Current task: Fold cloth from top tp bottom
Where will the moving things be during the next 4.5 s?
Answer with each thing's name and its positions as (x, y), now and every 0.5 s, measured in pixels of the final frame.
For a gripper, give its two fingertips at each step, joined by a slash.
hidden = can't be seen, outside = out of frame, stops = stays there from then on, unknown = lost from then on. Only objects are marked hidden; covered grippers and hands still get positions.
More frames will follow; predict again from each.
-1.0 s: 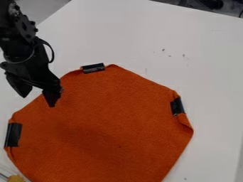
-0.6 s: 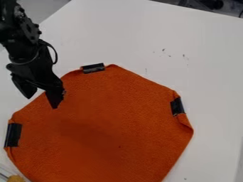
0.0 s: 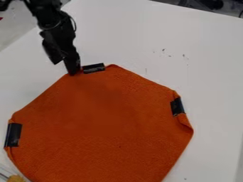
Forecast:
orange cloth: (100, 131) (100, 131) (100, 131) (99, 129) (97, 118) (96, 112) (95, 110) (95, 116) (95, 118) (95, 118)
black gripper: (55, 64)/(72, 75) (73, 55)/(86, 66) (83, 60)/(94, 70) (90, 64)/(97, 70) (93, 57)/(97, 60) (92, 52)/(95, 56) (89, 52)/(93, 55) (93, 73)/(96, 76) (95, 87)/(98, 90) (94, 95)/(106, 102)

